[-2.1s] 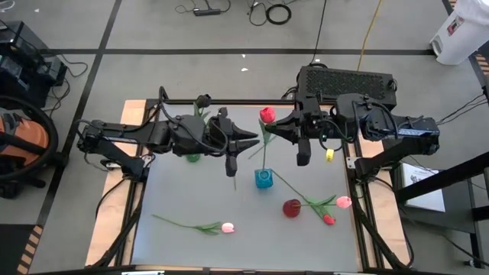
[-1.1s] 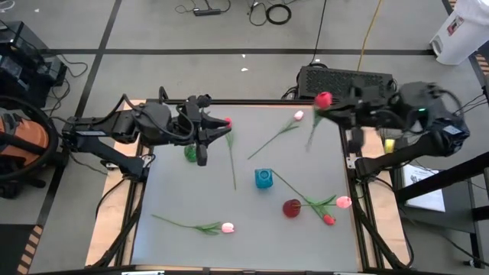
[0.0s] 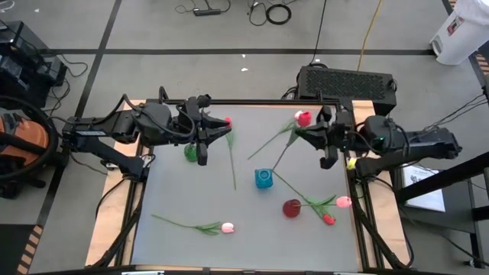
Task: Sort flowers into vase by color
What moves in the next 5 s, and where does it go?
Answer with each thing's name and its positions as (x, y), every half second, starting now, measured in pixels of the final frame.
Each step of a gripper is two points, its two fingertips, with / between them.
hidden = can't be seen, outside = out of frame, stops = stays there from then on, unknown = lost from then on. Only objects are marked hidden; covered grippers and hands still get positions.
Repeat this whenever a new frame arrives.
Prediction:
red tulip: (293, 137) (281, 141) (273, 147) (266, 155) (266, 152) (271, 151) (274, 154) stops
robot's right gripper: (296, 130)/(296, 130) (282, 136)/(282, 136) (274, 141)/(274, 141) (265, 148)/(265, 147) (264, 154)/(266, 143) (272, 154)/(274, 140) (276, 160)/(279, 147) (282, 168)/(284, 156) (304, 165)/(307, 155) (326, 176)/(332, 168) (323, 178)/(330, 171)

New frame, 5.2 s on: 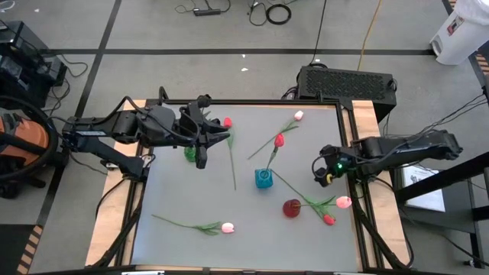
red tulip: (309, 202) (309, 202) (309, 202) (309, 203) (308, 204) (307, 205) (309, 203) (313, 202) (319, 192) (322, 175) (322, 156)
robot's right gripper: (315, 181)/(323, 175) (311, 188)/(320, 183) (303, 195)/(312, 191) (306, 206)/(315, 200) (307, 209)/(315, 204) (309, 207)/(311, 206) (310, 208)/(311, 208) (316, 205)/(316, 205) (325, 197)/(325, 197) (323, 181)/(323, 181) (333, 147)/(333, 147)

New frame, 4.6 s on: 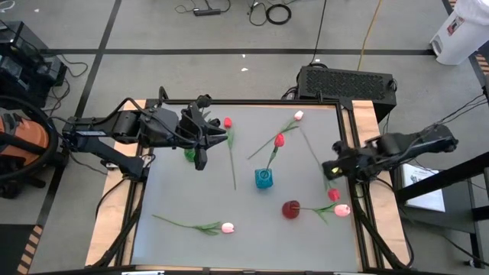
red tulip: (323, 172) (322, 152) (320, 132) (303, 137) (282, 147) (264, 159) (260, 154) stops
robot's left gripper: (226, 132)/(228, 137) (228, 130)/(229, 136) (229, 118)/(231, 125) (230, 113)/(231, 119) (242, 119)/(241, 123) (250, 115)/(249, 118) (255, 125)/(255, 128) (256, 128)/(255, 131) (262, 136)/(261, 139) (265, 136)/(264, 139) (264, 135)/(264, 135)
robot's right gripper: (325, 175)/(325, 175) (334, 142)/(334, 142) (324, 135)/(324, 135) (306, 134)/(306, 134) (284, 138)/(284, 138) (265, 151)/(265, 151) (261, 153)/(261, 153) (262, 152)/(262, 152) (263, 158)/(263, 158) stops

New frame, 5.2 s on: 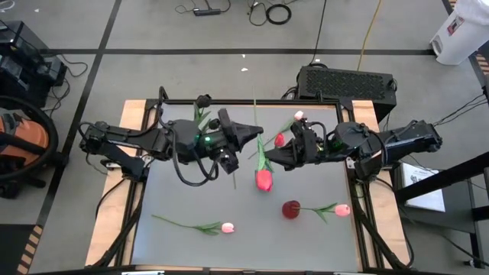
red tulip: (261, 150) (252, 140) (247, 133) (260, 140) (271, 151) (272, 149) (273, 148) (271, 146) (270, 154) (267, 158) (258, 156)
robot's left gripper: (263, 129)/(263, 130) (260, 126)/(260, 126) (259, 123)/(259, 124) (266, 149)/(266, 150) (274, 161)/(274, 162) (273, 155)/(273, 155) (270, 155)/(270, 155) (270, 154)/(271, 156) (271, 162)/(272, 164) (267, 163)/(270, 170) (253, 160)/(255, 170)
robot's right gripper: (263, 155)/(262, 156) (282, 146)/(277, 147) (310, 128)/(305, 125) (303, 132)/(301, 126) (301, 136)/(300, 130) (305, 137)/(304, 130) (305, 136)/(304, 130) (305, 135)/(304, 129) stops

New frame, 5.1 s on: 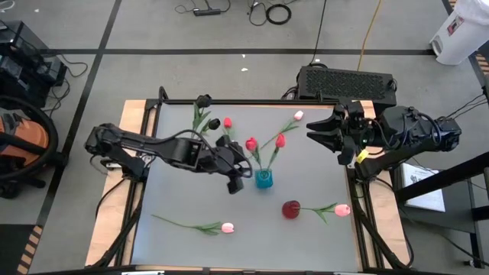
robot's left gripper: (246, 159)/(249, 168) (225, 150)/(232, 154) (225, 155)/(234, 156) (228, 174)/(236, 174) (222, 177)/(230, 178) (228, 179)/(236, 181) (231, 182)/(239, 184) (226, 181)/(234, 183) (229, 182)/(237, 185) (221, 182)/(229, 185) (215, 181)/(222, 185)

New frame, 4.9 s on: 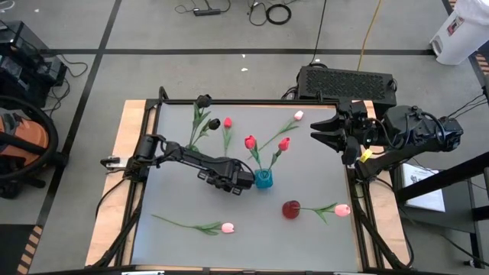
red tulip: (226, 146) (226, 146) (229, 147) (236, 149) (236, 147) (236, 146) (237, 144) (240, 143) (238, 147) (235, 151) (238, 144)
robot's left gripper: (213, 181)/(221, 184) (217, 185)/(224, 188) (222, 190)/(223, 190) (218, 189)/(218, 189) (220, 183)/(220, 183) (220, 176)/(220, 176) (228, 161)/(228, 161) (231, 148)/(231, 148) (234, 128)/(234, 128) (236, 121)/(236, 121) (238, 117)/(238, 117)
robot's right gripper: (311, 134)/(310, 127) (311, 134)/(310, 127) (311, 134)/(310, 127) (311, 134)/(310, 127) (310, 135)/(310, 128) (309, 136)/(309, 128) (301, 140)/(301, 132) (301, 138)/(302, 130) (301, 138)/(302, 130) (298, 140)/(299, 131) (295, 142)/(296, 133)

